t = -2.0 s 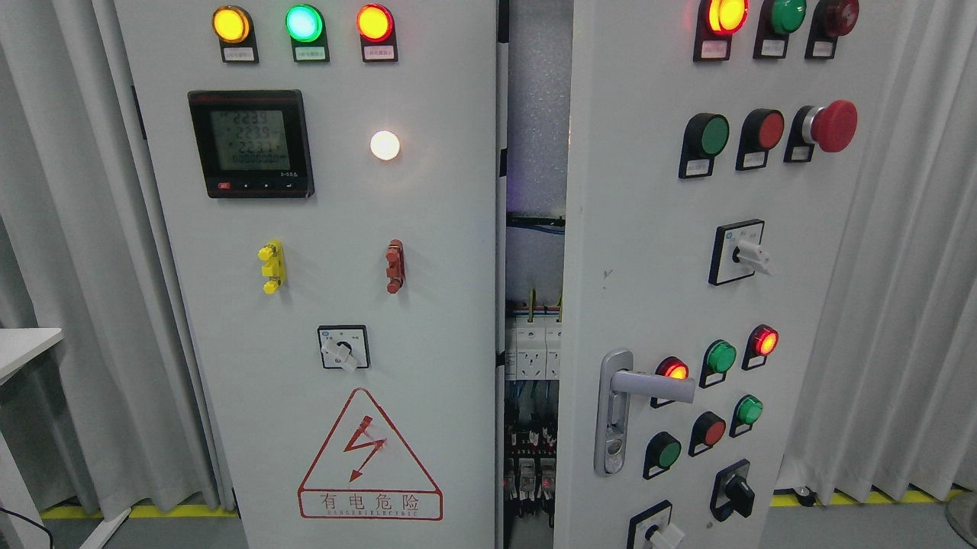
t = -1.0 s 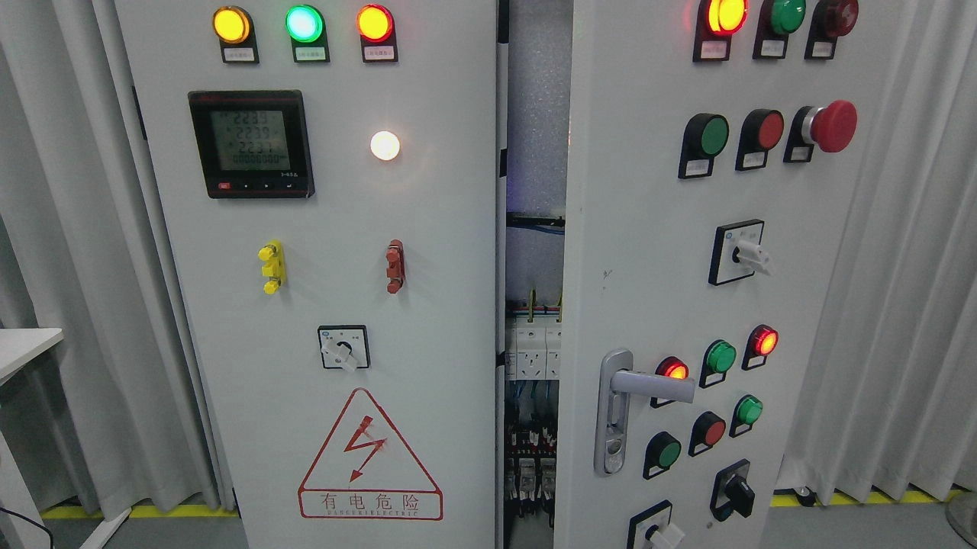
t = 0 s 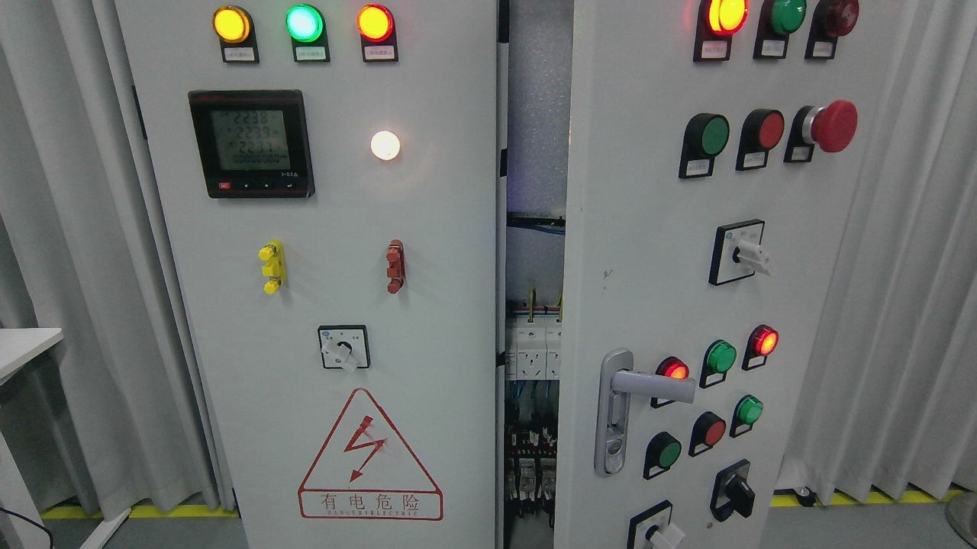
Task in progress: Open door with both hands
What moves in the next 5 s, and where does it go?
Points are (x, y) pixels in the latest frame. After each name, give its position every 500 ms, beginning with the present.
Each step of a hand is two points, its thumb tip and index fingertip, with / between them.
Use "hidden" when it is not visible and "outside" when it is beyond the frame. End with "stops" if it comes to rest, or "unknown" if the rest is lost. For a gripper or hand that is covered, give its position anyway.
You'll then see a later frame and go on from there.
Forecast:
left robot hand: outside outside outside outside (333, 438)/(435, 445) (345, 346)/(452, 359) (363, 274)/(478, 291) (385, 213)/(505, 233) (423, 201)/(535, 226) (460, 190)/(565, 218) (496, 177)/(595, 211)

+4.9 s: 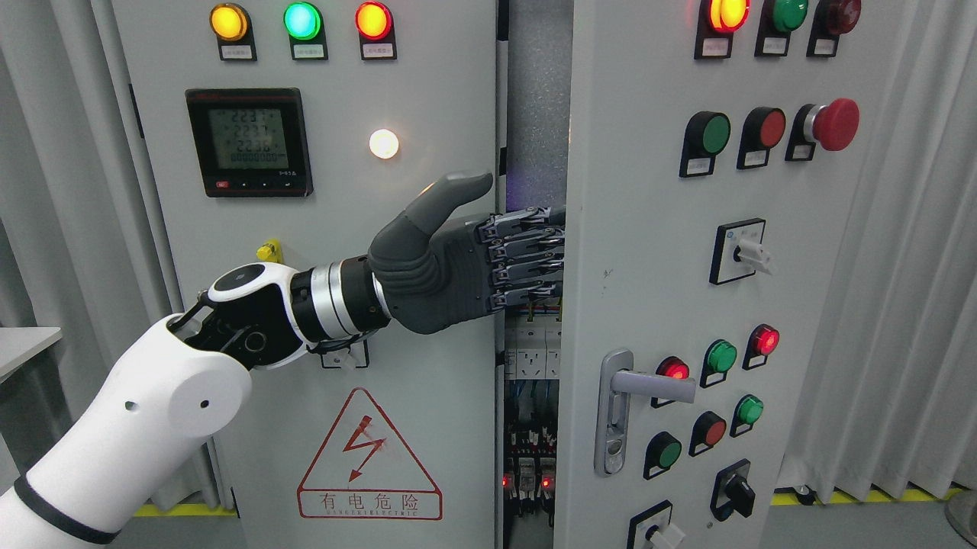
grey cabinet door with handle and push buttons: (702, 267) (702, 267) (716, 268) (746, 270) (796, 274) (863, 282) (887, 287) (900, 292) stops
left robot hand: (490, 180)/(589, 212) (524, 165)/(620, 204) (551, 156)/(648, 201) (600, 155)/(700, 200) (670, 143)/(786, 192) (771, 124)/(900, 185) (882, 160)/(955, 226) (957, 174)/(975, 242) (975, 172)/(975, 242) (975, 176)/(975, 248) (975, 186)/(975, 258)

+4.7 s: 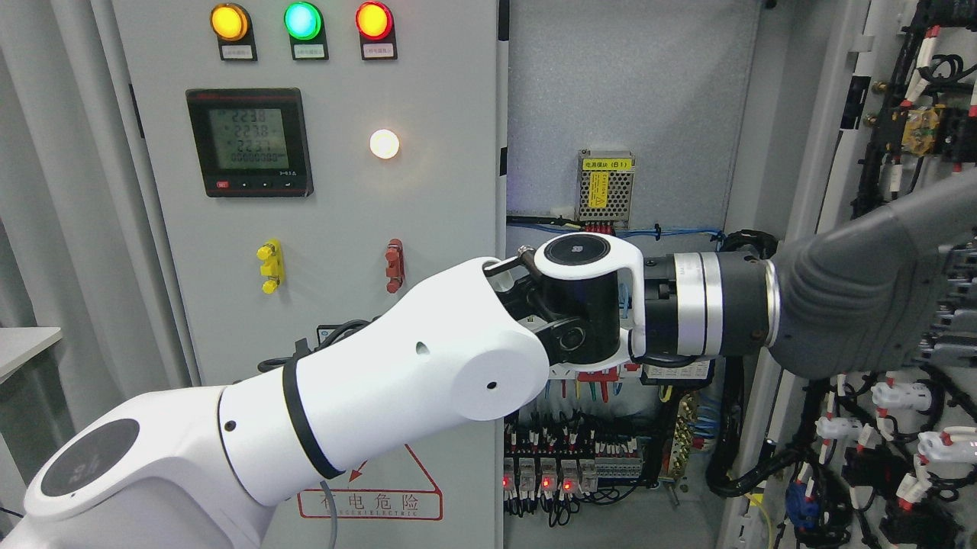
left robot hand: (975, 178)/(975, 253) (975, 192)/(975, 261) (908, 255)/(923, 312) (738, 394)/(786, 428) (568, 532)/(649, 545) outside outside outside outside outside outside

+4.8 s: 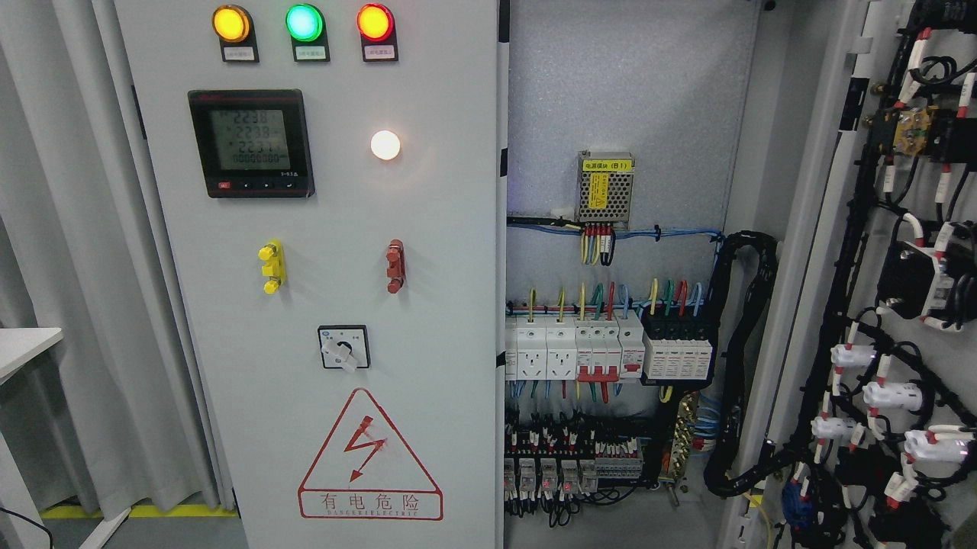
right robot hand: outside outside (641, 386)/(595, 328) (629, 359)/(584, 308) (610, 313)/(565, 273) (587, 280)/(545, 250) (571, 264)/(526, 240) (565, 256)/(522, 238) (562, 245)/(514, 231) (556, 242)/(504, 232) (555, 242)/(501, 234)

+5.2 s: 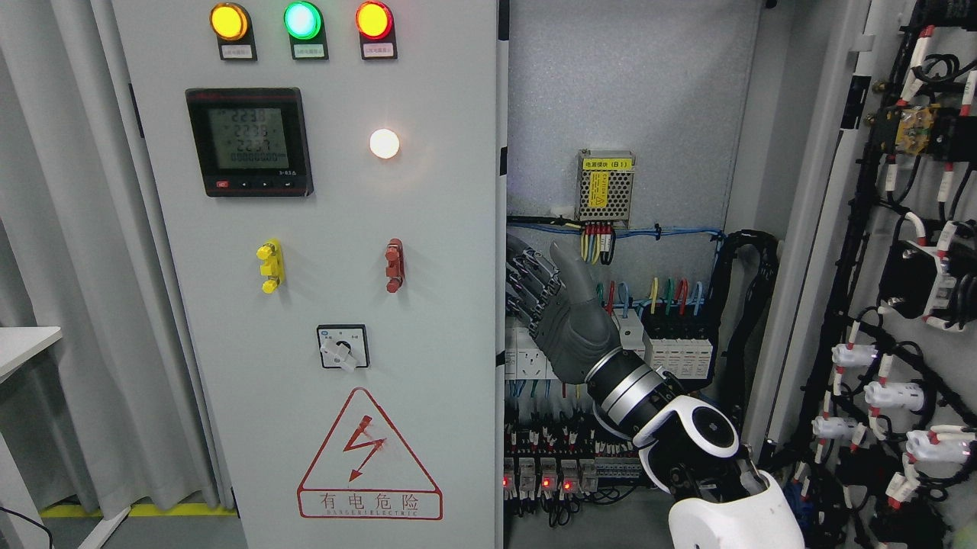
grey cabinet door with meter and warning sign: (337, 262) (337, 262) (337, 262) (337, 262) (337, 262) (335, 262) (333, 263) (318, 265) (255, 268) (178, 271) (149, 274)
right robot hand: (556, 242)/(501, 235) (557, 243)/(500, 236) (559, 244)/(499, 237) (559, 245)/(496, 239) (557, 248)/(490, 242) (556, 249)/(487, 243) (555, 251)/(484, 244) (554, 253)/(481, 242) (550, 256)/(474, 241) (522, 276)/(442, 259) (467, 318)/(379, 300)

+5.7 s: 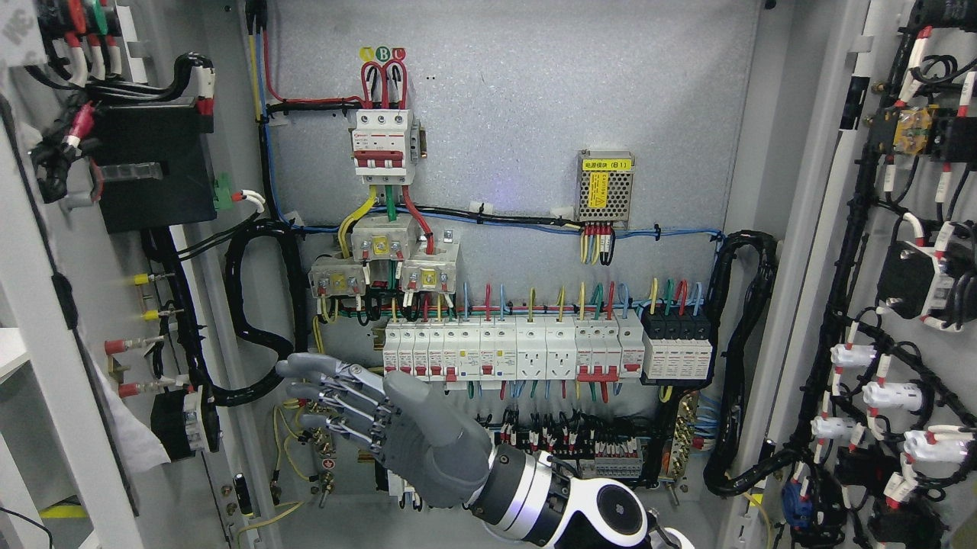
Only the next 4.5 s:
grey cabinet door with meter and warning sign: (107, 278) (107, 278) (107, 278) (107, 278) (96, 285) (91, 288) (88, 290) (85, 292) stops
right robot hand: (388, 377)/(289, 358) (342, 416)/(231, 404) (308, 450)/(191, 446) (280, 474)/(161, 474) (251, 498)/(128, 504) (233, 492)/(113, 502) (219, 479)/(102, 490) (205, 465)/(92, 478) (181, 462)/(68, 481) (159, 469)/(45, 494)

